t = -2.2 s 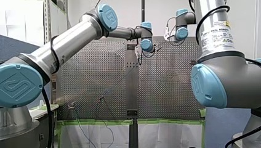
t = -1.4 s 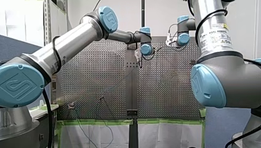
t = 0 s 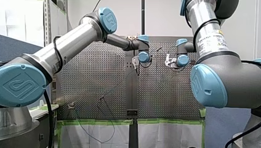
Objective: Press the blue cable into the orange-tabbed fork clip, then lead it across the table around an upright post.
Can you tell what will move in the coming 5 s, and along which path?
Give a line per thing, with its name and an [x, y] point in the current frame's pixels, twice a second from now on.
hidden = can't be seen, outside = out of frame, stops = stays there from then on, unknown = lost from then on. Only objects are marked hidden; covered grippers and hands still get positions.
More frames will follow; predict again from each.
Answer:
blue cable: [110, 94] [113, 92] [116, 88] [120, 85] [124, 83] [127, 82] [130, 81] [131, 81] [132, 81] [133, 82] [134, 82]
robot's left gripper: [150, 58] [149, 58] [149, 58] [148, 58] [147, 59] [147, 59] [147, 59] [146, 60] [146, 61] [143, 54] [142, 58]
robot's right gripper: [177, 66] [179, 77] [183, 91] [188, 100] [193, 109] [196, 119] [195, 117] stops

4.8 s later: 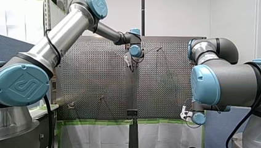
robot's left gripper: [142, 54] [143, 60] [146, 53] [149, 43] [153, 37] [156, 36] [156, 44] [154, 44] [154, 44] [149, 46] [146, 46]

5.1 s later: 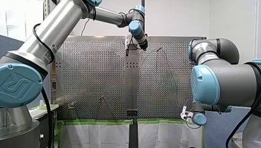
robot's left gripper: [146, 46] [146, 46] [144, 45] [139, 39] [139, 31] [139, 33] [141, 49] [140, 56] [138, 63] [135, 69] [133, 74]

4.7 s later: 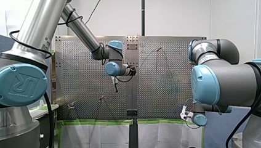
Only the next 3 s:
robot's left gripper: [135, 71] [132, 76] [126, 81] [118, 85] [114, 86] stops

